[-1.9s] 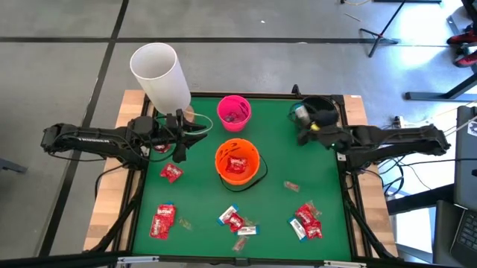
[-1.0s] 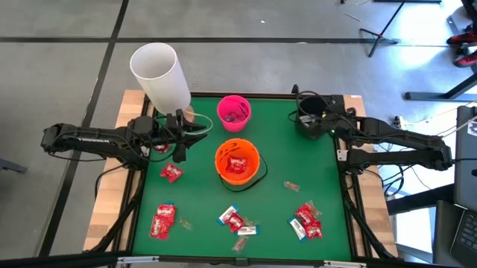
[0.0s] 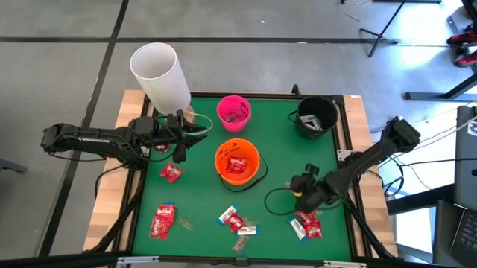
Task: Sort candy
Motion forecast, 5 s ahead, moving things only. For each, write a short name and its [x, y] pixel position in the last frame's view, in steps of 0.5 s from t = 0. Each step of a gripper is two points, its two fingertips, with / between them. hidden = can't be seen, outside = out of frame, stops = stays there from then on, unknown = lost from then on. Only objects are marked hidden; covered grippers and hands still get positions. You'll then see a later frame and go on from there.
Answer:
clear-wrapped red candy: [291, 186] [279, 175] [266, 163] [254, 149] [247, 126] [240, 102] [238, 105] [237, 113] stops
robot's left gripper: [206, 129]/[207, 135] [206, 129]/[207, 136] [206, 130]/[207, 137] [206, 130]/[207, 137] [206, 129]/[207, 136] [206, 130]/[207, 137] [206, 131]/[207, 137] [199, 136]/[201, 142] [186, 165]/[186, 172] [177, 170]/[179, 181] [170, 168]/[174, 179]
robot's right gripper: [294, 192]/[297, 183] [297, 192]/[297, 191] [282, 172]/[282, 172] [251, 148]/[251, 148] [251, 99]/[251, 99] [242, 99]/[242, 99] [241, 101]/[246, 94] [245, 109]/[249, 101] [246, 121]/[249, 112] stops

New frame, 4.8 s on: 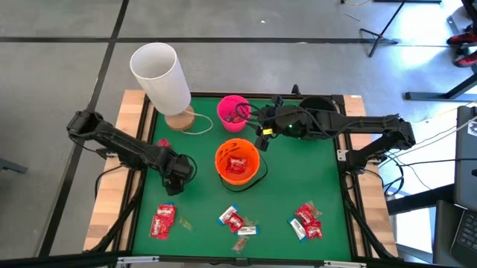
red candy packet: hidden hidden [207, 162] [225, 162] [234, 164] [234, 172] stops
red candy packet: [162, 146] [162, 146] [162, 146] hidden [162, 146] [162, 146] hidden hidden hidden [160, 147] [191, 149]
robot's left gripper: [171, 171]/[174, 182] [172, 170]/[175, 179] [188, 169]/[188, 170] [229, 164]/[229, 164] [237, 158]/[237, 158] [227, 150]/[228, 158] [183, 148]/[186, 156] [167, 148]/[172, 153] [164, 143]/[170, 148] [165, 149]/[170, 153] [188, 147]/[188, 148]
robot's right gripper: [247, 122]/[250, 113] [246, 124]/[249, 116] [250, 132]/[253, 121] [257, 133]/[260, 122] [257, 133]/[260, 122] [256, 134]/[259, 123] [260, 146]/[262, 135] [265, 158]/[267, 147] stops

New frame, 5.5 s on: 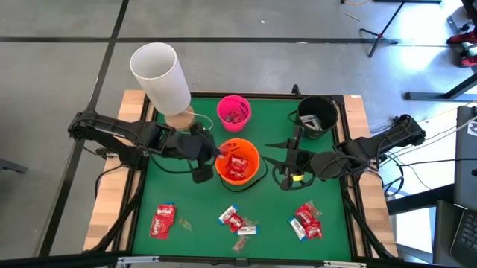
red candy packet: [222, 151] [229, 159] [241, 164] [244, 165] [239, 164] [241, 167] stops
robot's left gripper: [221, 152]/[221, 152] [226, 159]/[226, 159] [237, 162]/[237, 162] [244, 166]/[244, 166] [239, 163]/[239, 163] [237, 158]/[237, 162] [197, 156]/[197, 164] [179, 193]/[178, 201] [179, 203]/[177, 214] [176, 207]/[172, 218] [174, 210]/[171, 221]
robot's right gripper: [264, 156]/[266, 145] [264, 156]/[267, 145] [264, 156]/[267, 145] [262, 169]/[263, 157] [270, 173]/[272, 162] [272, 170]/[274, 159] stops

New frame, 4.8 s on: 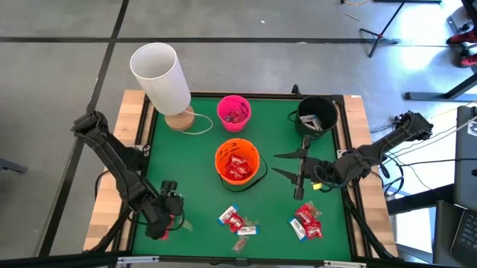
clear-wrapped green candy: [186, 224] [186, 224] hidden hidden hidden hidden [200, 187] [214, 155] [224, 117] [228, 98] [233, 105]
robot's left gripper: [176, 208]/[172, 219] [175, 213]/[172, 224] [174, 217]/[171, 228] [184, 219]/[180, 229] [185, 219]/[182, 226] [188, 219]/[188, 220] [196, 195]/[196, 196] [214, 160]/[214, 161] [224, 117]/[224, 117] [229, 101]/[229, 101] [233, 102]/[235, 106]

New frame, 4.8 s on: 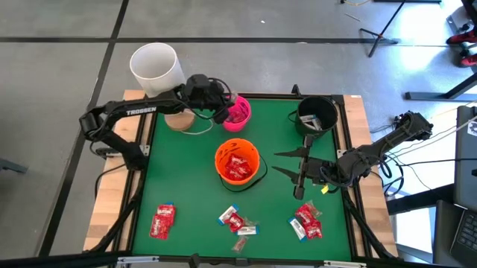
clear-wrapped green candy: [233, 98] [232, 115] stops
white and blue candy bar: [168, 214] [168, 214] [168, 214] [168, 214] hidden hidden hidden hidden [176, 210] stops
robot's left gripper: [233, 103]/[234, 105] [233, 98]/[236, 105] [211, 128]/[211, 138] [175, 187]/[173, 196] [166, 211]/[165, 220] [170, 214]/[169, 223] [163, 208]/[163, 216] [168, 205]/[169, 212] [173, 206]/[173, 206] [173, 201]/[174, 204] [167, 200]/[169, 211]

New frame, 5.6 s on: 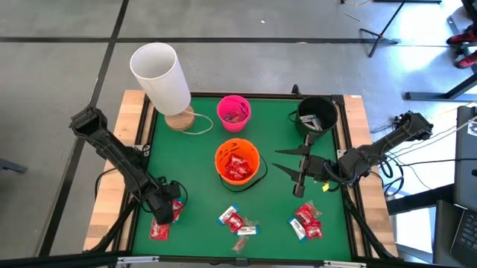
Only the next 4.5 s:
red candy packet: [174, 210] [174, 209] [176, 206] [185, 198] [186, 199] hidden hidden hidden [231, 155] [234, 151]
robot's left gripper: [170, 200]/[172, 212] [170, 202]/[171, 210] [170, 201]/[170, 201] [177, 192]/[177, 192] [187, 195]/[187, 205] [187, 193]/[186, 206] [191, 197]/[190, 200] [202, 184]/[202, 186] [230, 160]/[230, 163] [237, 156]/[236, 159]

